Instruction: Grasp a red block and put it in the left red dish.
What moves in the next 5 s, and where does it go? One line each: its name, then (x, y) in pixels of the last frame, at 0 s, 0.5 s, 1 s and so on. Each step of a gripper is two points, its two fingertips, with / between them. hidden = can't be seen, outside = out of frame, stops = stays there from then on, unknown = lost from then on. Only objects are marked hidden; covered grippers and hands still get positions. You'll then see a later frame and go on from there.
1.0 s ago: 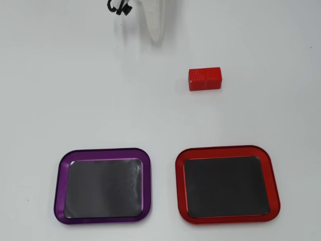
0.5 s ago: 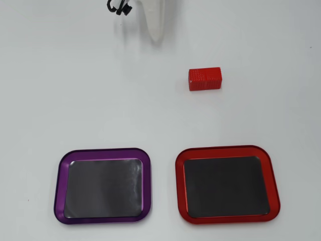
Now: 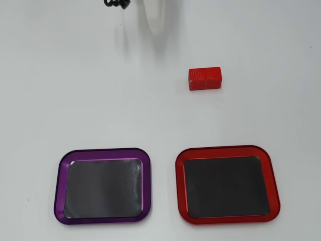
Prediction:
red block: (205, 79) (205, 79) (205, 79) (205, 78) (203, 72) (201, 67) (207, 58) (243, 60) (265, 145) (245, 153) (225, 161)
white robot gripper: (156, 35)/(156, 33) outside (227, 65)/(217, 47) (227, 86)/(213, 63) (219, 82)/(208, 63) (211, 78)/(202, 64) (212, 69)/(204, 61) (249, 70)/(237, 65) (274, 158)/(259, 146) (253, 167)/(241, 152) (231, 175)/(222, 159)

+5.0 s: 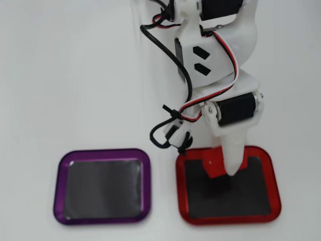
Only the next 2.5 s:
red block: (225, 161) (235, 187) (239, 198) stops
white robot gripper: (231, 175)/(222, 159) (234, 177)/(221, 159) (243, 151)/(226, 145) outside outside (150, 17)/(150, 20)

